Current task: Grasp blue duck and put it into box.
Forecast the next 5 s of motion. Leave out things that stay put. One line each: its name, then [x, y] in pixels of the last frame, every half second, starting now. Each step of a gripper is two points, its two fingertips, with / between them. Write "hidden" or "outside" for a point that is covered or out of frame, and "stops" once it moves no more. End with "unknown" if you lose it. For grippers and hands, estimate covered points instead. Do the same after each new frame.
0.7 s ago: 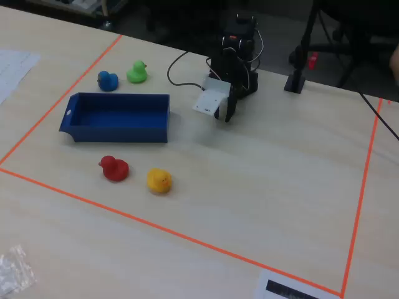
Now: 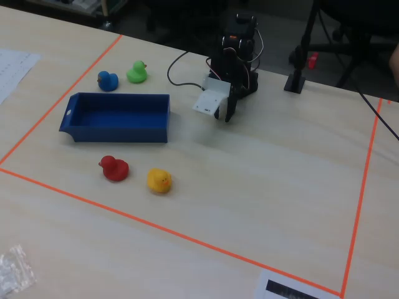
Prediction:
blue rubber duck: [108, 81] [108, 81] [108, 81] [108, 81] [108, 81] [108, 81] [108, 81] [108, 81] [108, 81] [105, 79] [98, 74]
black robot gripper: [227, 121]/[217, 119] [227, 121]/[217, 119] [226, 121]/[217, 119] [225, 120]/[218, 119] [196, 109]/[191, 106] [133, 73]/[129, 61] [103, 62]/[99, 43] [102, 75]/[98, 53] [108, 87]/[103, 67] [104, 88]/[100, 72] [95, 78]/[94, 67]

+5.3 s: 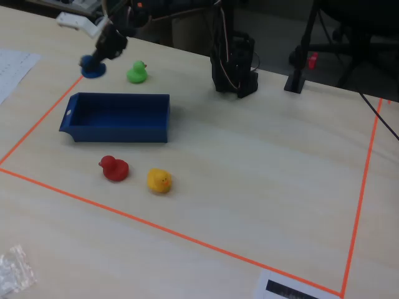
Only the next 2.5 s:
blue rubber duck: [92, 67] [115, 86] [137, 104] [151, 115] stops
black robot gripper: [87, 70]/[88, 63] [124, 80]/[123, 75] [161, 90]/[158, 86] [191, 101]/[187, 98] [211, 113]/[205, 111] [223, 120]/[216, 118]

